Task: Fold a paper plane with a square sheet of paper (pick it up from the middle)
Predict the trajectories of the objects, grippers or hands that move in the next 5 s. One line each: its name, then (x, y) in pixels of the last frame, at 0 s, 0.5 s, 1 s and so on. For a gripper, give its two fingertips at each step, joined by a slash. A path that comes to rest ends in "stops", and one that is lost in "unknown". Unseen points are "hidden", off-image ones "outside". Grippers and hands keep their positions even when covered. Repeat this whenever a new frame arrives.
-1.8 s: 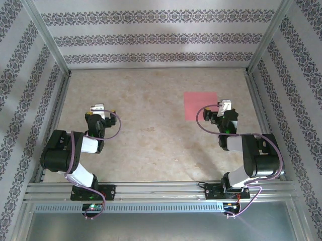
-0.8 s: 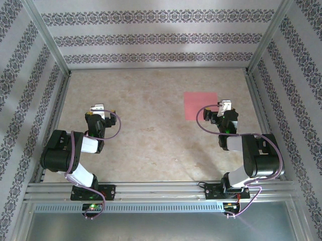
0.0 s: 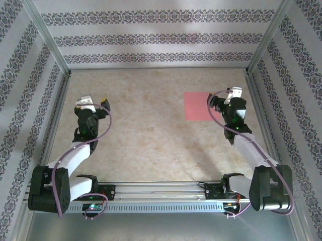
pink paper sheet: (201, 106) (201, 106) (201, 106) (190, 109) (168, 120) (158, 129) (158, 129) (158, 129) (158, 129) (158, 129) (163, 123)
robot's left gripper: (84, 104)/(103, 100) (100, 109)/(115, 104) (104, 110)/(118, 103) (106, 110)/(120, 104) (110, 112)/(123, 105) (122, 116)/(136, 109) (147, 127)/(164, 125) (151, 129)/(165, 128) (152, 130)/(164, 128) (153, 130)/(163, 129) (161, 129)/(166, 129)
robot's right gripper: (213, 94)/(231, 97) (199, 97)/(212, 105) (196, 98)/(207, 107) (186, 102)/(198, 112) (156, 118)/(169, 128) (167, 103)/(179, 114) (196, 111)/(209, 120) (195, 111)/(209, 120) (195, 112)/(208, 121) (194, 112)/(208, 121) (192, 110)/(205, 119)

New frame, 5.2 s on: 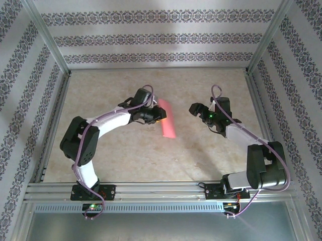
pink paper sheet: (166, 118) (165, 124) (164, 126) (163, 126) (162, 126) (161, 127) (161, 127) (160, 127) (158, 127) stops
robot's left gripper: (163, 119)/(166, 118) (161, 125)/(164, 123) (157, 128)/(160, 127) (155, 127)/(159, 126) (155, 127)/(158, 126) (151, 127)/(158, 125) (149, 129)/(160, 126) (149, 130)/(156, 128) (149, 130)/(154, 128) stops
robot's right gripper: (191, 109)/(201, 116) (189, 110)/(197, 117) (200, 114)/(207, 122) (185, 117)/(192, 122) (168, 128)/(170, 128) (166, 129)/(168, 130) (166, 129)/(168, 130) (167, 123)/(172, 125) (179, 118)/(184, 121) stops

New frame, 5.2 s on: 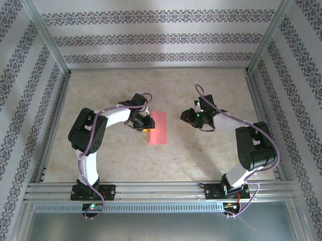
robot's left gripper: (149, 130)/(153, 129) (149, 130)/(153, 129) (149, 130)/(153, 129) (149, 130)/(153, 129) (149, 130)/(153, 129) (149, 130)/(153, 129) (149, 130)/(153, 129) (149, 122)/(153, 120) (155, 129)/(156, 128) (150, 130)/(152, 130) (150, 129)/(152, 129)
robot's right gripper: (181, 118)/(186, 121) (177, 121)/(181, 124) (171, 123)/(176, 125) (170, 122)/(174, 125) (165, 124)/(167, 125) (161, 127)/(162, 128) stops

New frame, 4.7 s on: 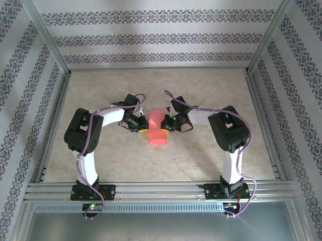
robot's left gripper: (146, 130)/(148, 130) (153, 133)/(155, 132) (150, 138)/(152, 138) (153, 136)/(155, 136) (150, 143)/(151, 143) (150, 131)/(151, 131) (152, 126)/(153, 126) (146, 126)/(147, 125) (153, 119)/(154, 118) (149, 121)/(150, 121) (143, 119)/(144, 119)

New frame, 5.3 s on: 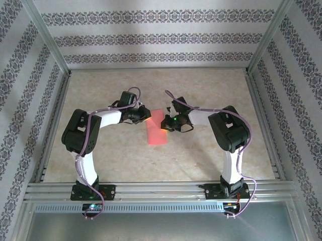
pink paper sheet: (156, 127) (156, 128) (156, 128) (156, 128) (157, 128) (159, 129) (160, 129) (161, 130) (163, 130) stops
robot's left gripper: (150, 117)/(151, 116) (149, 116)/(151, 116) (143, 114)/(144, 113) (150, 114)/(151, 114) (139, 114)/(140, 113) (137, 115)/(139, 114) (134, 120)/(137, 118) (145, 122)/(147, 120) (157, 126)/(158, 125) stops
robot's right gripper: (162, 130)/(163, 130) (163, 130)/(163, 130) (163, 130)/(163, 130) (163, 130)/(163, 130) (163, 129)/(163, 129) (165, 129)/(166, 129) (153, 135)/(154, 135) (158, 137)/(159, 137) stops

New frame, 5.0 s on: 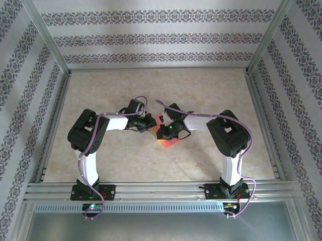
robot's left gripper: (156, 126)/(156, 126) (156, 126)/(156, 126) (156, 124)/(157, 123) (155, 124)/(156, 124) (147, 119)/(148, 118) (139, 115)/(143, 114) (139, 127)/(146, 123) (145, 127)/(153, 122) (162, 129)/(166, 127) stops
robot's right gripper: (158, 139)/(158, 139) (163, 149)/(164, 149) (159, 138)/(160, 138) (160, 140)/(161, 140) (161, 139)/(162, 139) (162, 129)/(165, 129) (158, 116)/(162, 117) (171, 121)/(174, 123) (181, 122)/(189, 127) (180, 140)/(186, 145) (176, 145)/(181, 149)

